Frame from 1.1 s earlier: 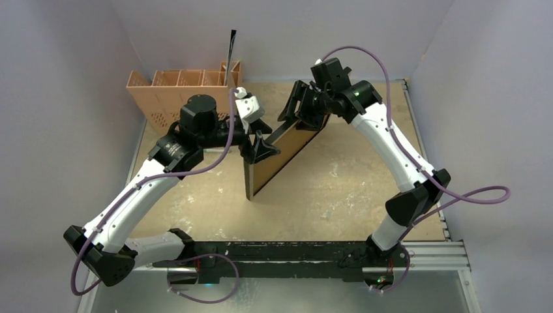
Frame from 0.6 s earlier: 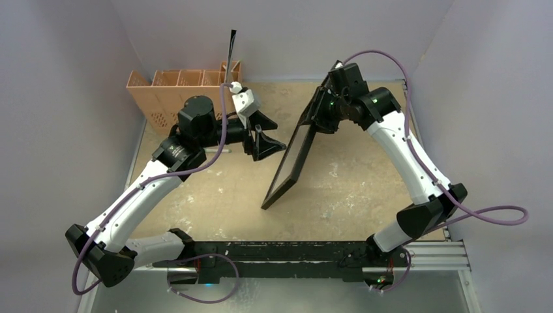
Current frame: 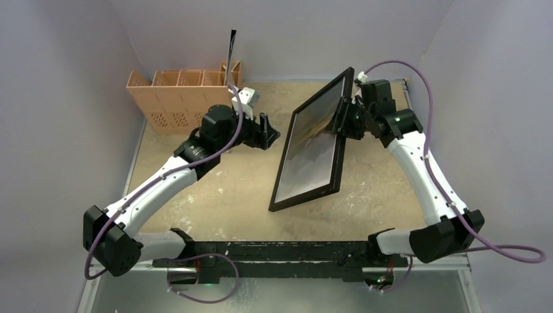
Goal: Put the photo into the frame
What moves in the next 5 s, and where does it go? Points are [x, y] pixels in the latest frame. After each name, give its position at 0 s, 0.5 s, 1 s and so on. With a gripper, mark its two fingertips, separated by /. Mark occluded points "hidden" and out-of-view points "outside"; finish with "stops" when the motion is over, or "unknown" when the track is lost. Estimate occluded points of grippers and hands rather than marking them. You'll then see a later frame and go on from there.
black picture frame with landscape photo: [312, 145] [315, 146] [307, 153] [307, 163] [307, 165] [307, 167] [307, 166] [309, 163] [318, 153] [324, 151] [317, 142]
robot's left gripper: [263, 127]/[279, 133] [250, 153]/[267, 153] [250, 171]/[267, 170] [248, 170]/[264, 167] [247, 174]/[265, 172] [262, 202]/[272, 205] [258, 221]/[266, 224] [265, 207]/[271, 208] [264, 182]/[271, 182] [263, 155]/[269, 155] [268, 129]/[274, 129]
robot's right gripper: [326, 129]/[337, 132] [337, 132]/[346, 135] [332, 144]/[342, 148] [332, 161]/[343, 170] [345, 156]/[359, 169] [348, 118]/[361, 129] [338, 111]/[350, 119] [335, 116]/[349, 121] [356, 129]/[373, 135] [367, 153]/[383, 162] [359, 166]/[374, 175]

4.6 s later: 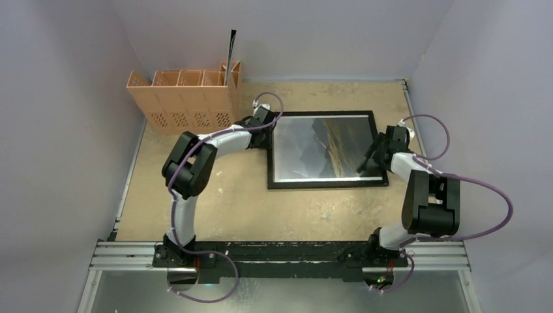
black picture frame with landscape photo: [324, 148] [315, 140] [309, 136] [309, 136] [309, 136] [312, 136] [314, 138] [313, 144] stops
robot's left gripper: [264, 147]/[269, 147] [269, 124]/[274, 125] [295, 133]/[305, 135] [281, 124]/[295, 125] [265, 160]/[283, 157] [276, 163]/[292, 159] [277, 153]/[292, 150] [269, 149]/[285, 146] [249, 142]/[269, 139] [203, 128]/[227, 124] [160, 139]/[188, 131]
robot's right gripper: [366, 155]/[381, 165] [354, 169]/[369, 178] [340, 161]/[354, 173] [342, 132]/[358, 143] [342, 108]/[359, 115] [340, 120]/[357, 122] [348, 141]/[365, 146] [344, 156]/[359, 165] [369, 127]/[386, 140] [405, 121]/[429, 136] [429, 124]/[454, 144]

